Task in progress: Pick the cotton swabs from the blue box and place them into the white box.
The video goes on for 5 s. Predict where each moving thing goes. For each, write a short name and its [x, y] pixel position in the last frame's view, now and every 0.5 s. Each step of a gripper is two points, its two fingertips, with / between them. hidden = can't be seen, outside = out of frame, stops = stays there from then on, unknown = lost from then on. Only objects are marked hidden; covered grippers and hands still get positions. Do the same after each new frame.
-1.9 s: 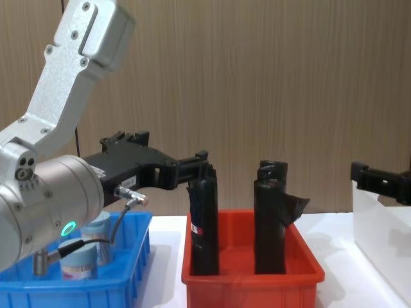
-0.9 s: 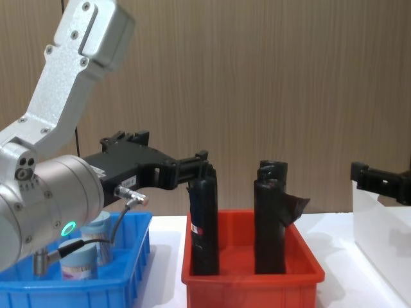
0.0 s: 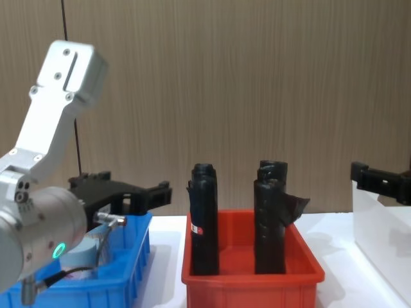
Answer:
cotton swab jar with blue lid: [79, 265] [79, 265] [79, 265] [79, 265] [79, 265] [79, 265] [79, 265] [83, 264] [85, 258] [97, 205] [140, 161]
left gripper: [168, 194]/[107, 179] [136, 211]/[74, 202] [116, 223]/[55, 218] [107, 228]/[48, 223] [109, 233]/[51, 229] [110, 239]/[54, 235] [111, 244]/[57, 241] [112, 248]/[69, 245] [108, 243]/[75, 241] [121, 188]/[87, 184] [162, 139]/[131, 137]

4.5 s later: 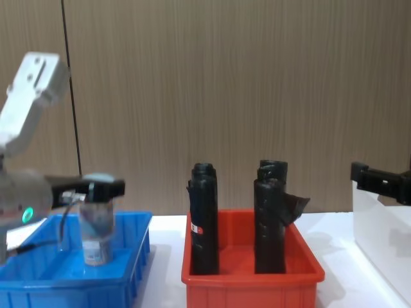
cotton swab jar with blue lid: [97, 205] [140, 161] [187, 125] [244, 108] [280, 98] [291, 94] [295, 93] stops
left gripper: [121, 188]/[87, 184] [162, 139]/[131, 137] [210, 99]/[180, 99] [267, 80]/[236, 81] [305, 65]/[273, 69] [316, 61]/[284, 65] [321, 60]/[289, 64] stops
right gripper: [354, 172]/[410, 161] [354, 172]/[410, 161] [354, 172]/[410, 161] [354, 172]/[410, 161] [354, 172]/[410, 161] [342, 169]/[400, 155] [319, 159]/[374, 141] [300, 144]/[353, 122] [288, 130]/[339, 111] [277, 124]/[326, 108] [273, 119]/[315, 105]

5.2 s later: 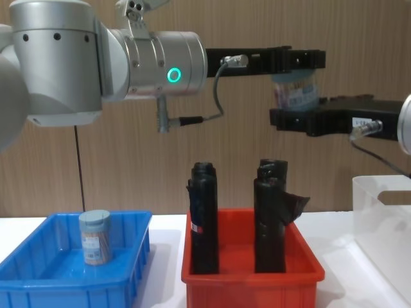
cotton swab jar with blue lid: [296, 93] [293, 91] [292, 90] [295, 94] [323, 120] [375, 137] [410, 162] hidden hidden hidden hidden
left gripper: [322, 59]/[290, 64] [321, 58]/[288, 62] [326, 58]/[284, 63] [329, 58]/[281, 64] [329, 58]/[281, 64] [329, 58]/[281, 64] [329, 58]/[281, 64] [329, 58]/[281, 64] [329, 58]/[281, 64] [294, 92]/[243, 88] [259, 125]/[206, 112]
right gripper: [272, 117]/[312, 105] [272, 114]/[301, 105] [271, 113]/[299, 104] [274, 118]/[303, 108] [303, 141]/[334, 131] [358, 156]/[384, 148] [410, 175]/[410, 168] outside outside outside [383, 190]/[410, 181]

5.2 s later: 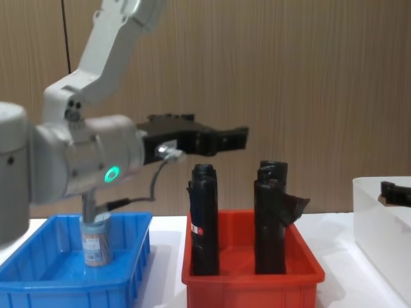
left gripper: [245, 138]/[191, 122] [211, 162]/[153, 138] [205, 165]/[146, 140] stops
right gripper: [383, 190]/[410, 181] [359, 176]/[410, 166] [354, 172]/[410, 161] [353, 172]/[410, 161] [335, 184]/[386, 173] [314, 186]/[358, 176] [295, 188]/[332, 179] [281, 191]/[315, 180] [271, 192]/[301, 181] [260, 191]/[288, 180] [250, 188]/[275, 177]

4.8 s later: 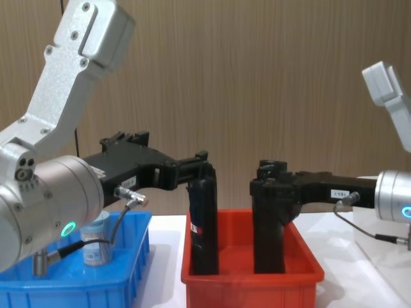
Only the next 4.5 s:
black trash bag roll with loose flap: [270, 232] [270, 232] [270, 232] [266, 230] [271, 195] [298, 138] [348, 111] [381, 103] hidden hidden
right gripper: [252, 189]/[278, 178] [246, 188]/[271, 176] [244, 193]/[268, 182] [247, 191]/[265, 183] [254, 154]/[274, 147] [282, 95]/[303, 89] [331, 65]/[357, 60] [364, 56]/[392, 52] outside outside

